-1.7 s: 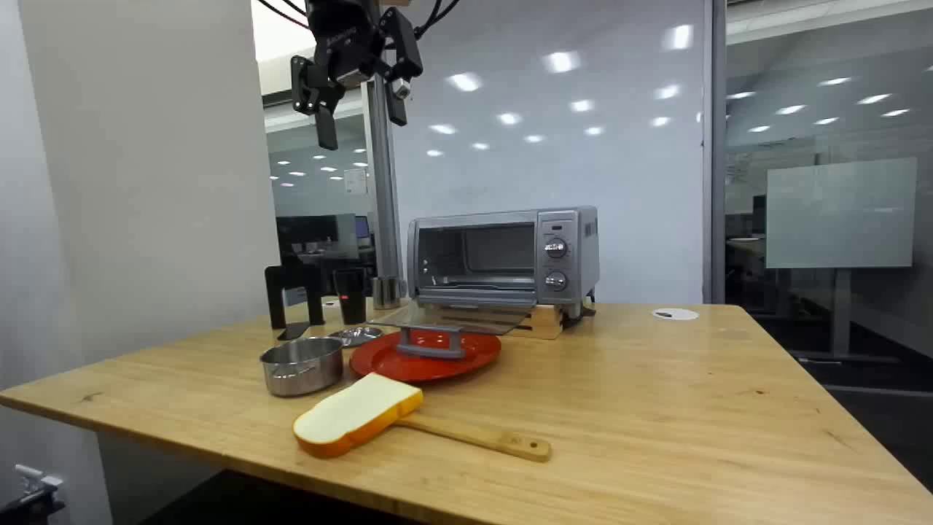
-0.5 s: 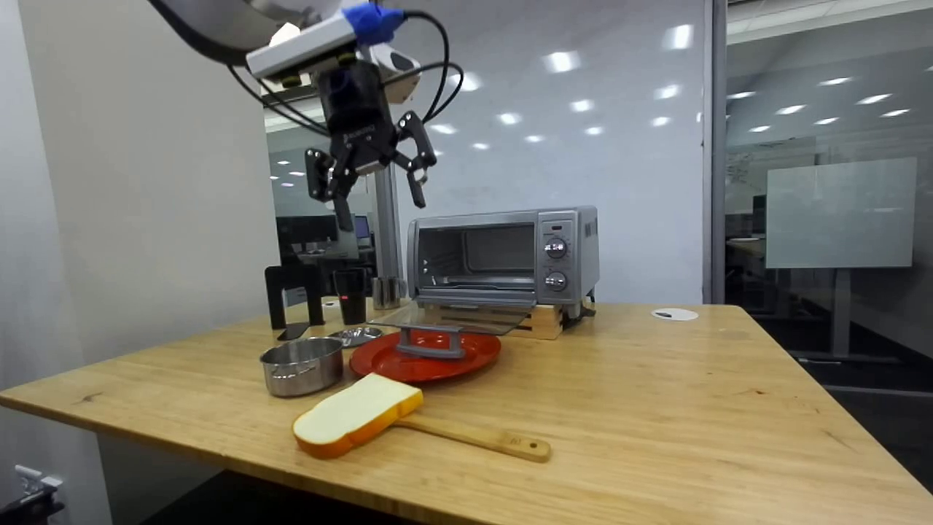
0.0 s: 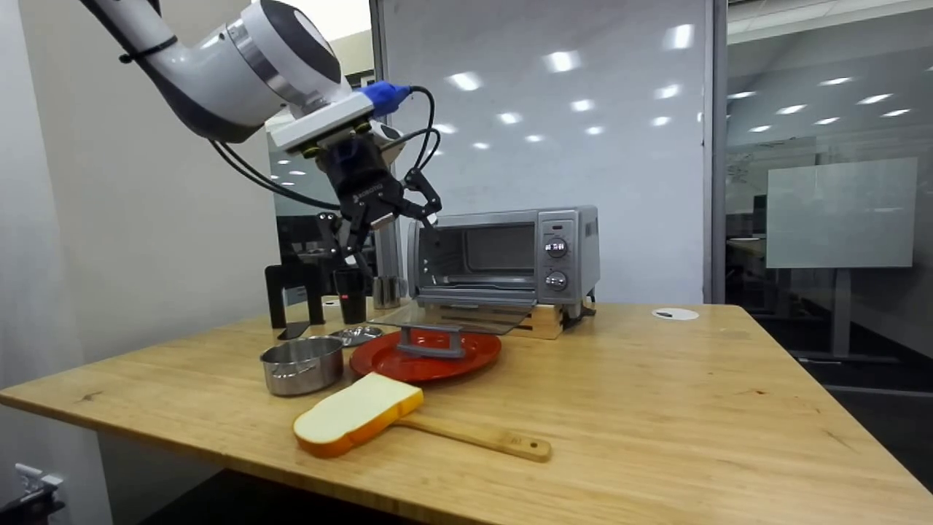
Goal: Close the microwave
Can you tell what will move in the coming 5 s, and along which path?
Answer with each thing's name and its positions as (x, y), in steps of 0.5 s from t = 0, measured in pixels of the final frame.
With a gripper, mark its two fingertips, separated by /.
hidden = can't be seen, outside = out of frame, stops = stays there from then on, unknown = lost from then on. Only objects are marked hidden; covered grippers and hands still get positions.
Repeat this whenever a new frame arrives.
gripper: (434, 247)/(373, 279) (443, 245)/(394, 284) (416, 263)/(372, 300) (402, 270)/(362, 307) (401, 271)/(364, 308) (401, 271)/(364, 308) (405, 270)/(372, 303) (383, 267)/(352, 294) (354, 267)/(322, 293) (356, 283)/(326, 312) (377, 284)/(357, 319)

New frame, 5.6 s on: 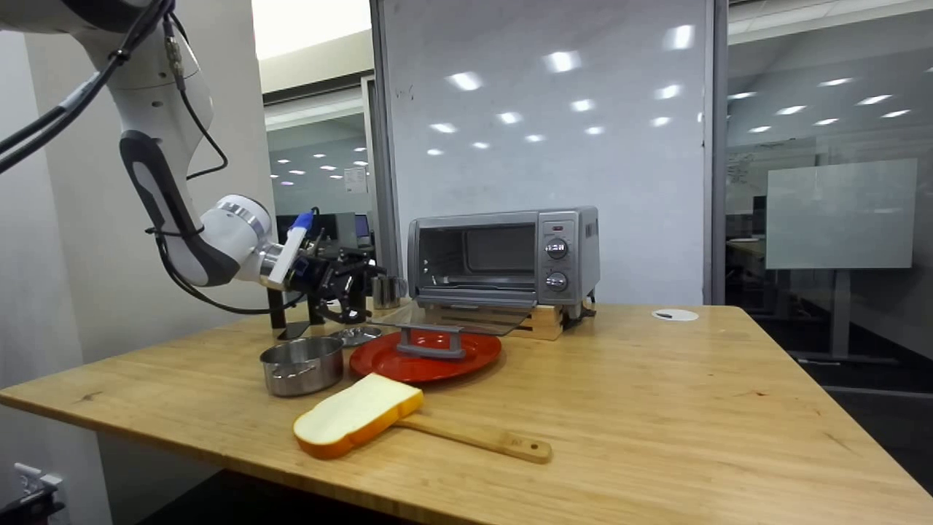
glass toaster oven door: (455, 322) (455, 322) (455, 322) (455, 321) (455, 321) (454, 315) (453, 308) (453, 301) (455, 295) (456, 287) (457, 280)
gripper: (383, 275)/(369, 313) (385, 279)/(375, 318) (387, 282)/(380, 323) (387, 278)/(381, 319) (387, 277)/(382, 318) (387, 271)/(383, 313) (389, 263)/(385, 307) (390, 255)/(386, 298) (391, 249)/(387, 293) (393, 239)/(389, 282) (404, 230)/(400, 274)

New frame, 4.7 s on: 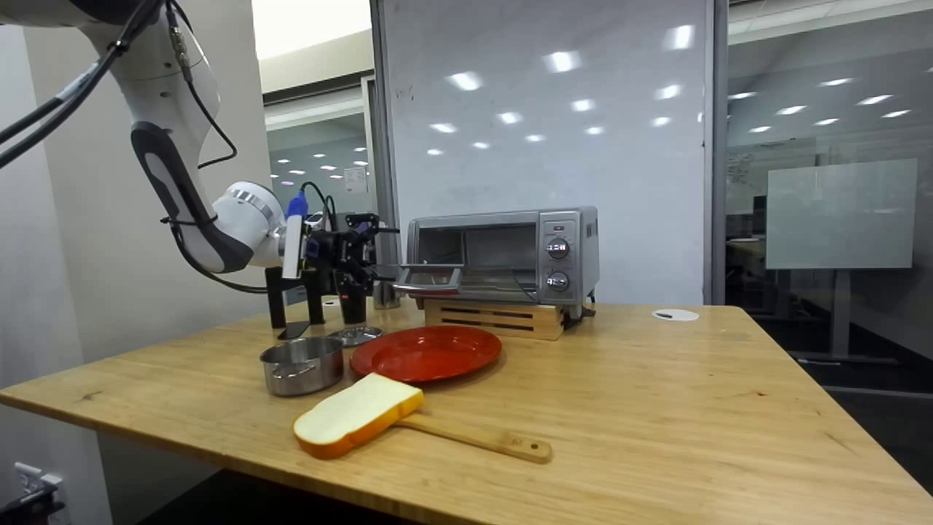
glass toaster oven door: (456, 284) (458, 278) (461, 273) (464, 267) (469, 262) (474, 258) stops
gripper: (396, 235)/(392, 278) (404, 227)/(401, 271) (407, 217)/(405, 259) (412, 208)/(412, 250) (429, 199)/(432, 238) (438, 200)/(443, 238) (434, 211)/(437, 247) (429, 213)/(430, 248) (399, 216)/(396, 250) (377, 208)/(367, 242) (346, 197)/(330, 233)

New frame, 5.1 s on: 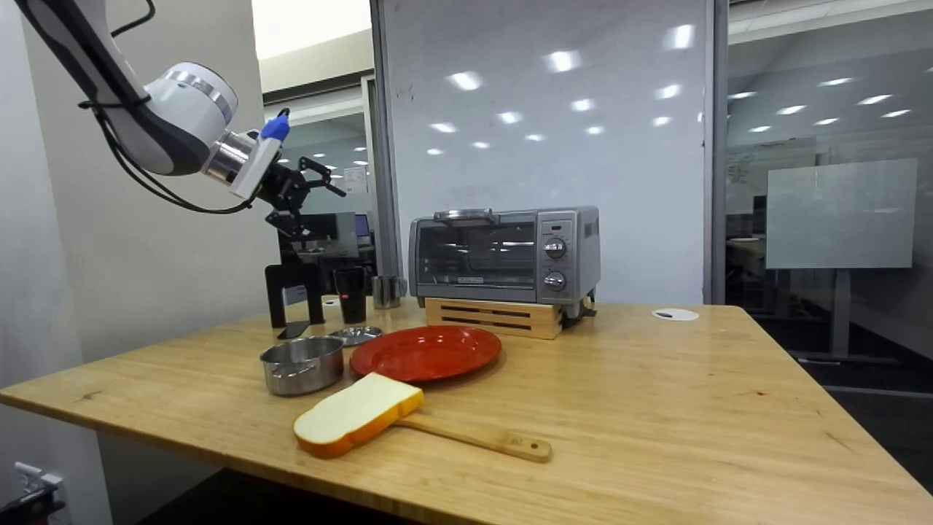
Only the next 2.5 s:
gripper: (340, 198)/(321, 234) (319, 198)/(290, 236) (294, 210)/(253, 241) (319, 219)/(275, 238) (338, 243)/(294, 247) (338, 246)/(295, 249)

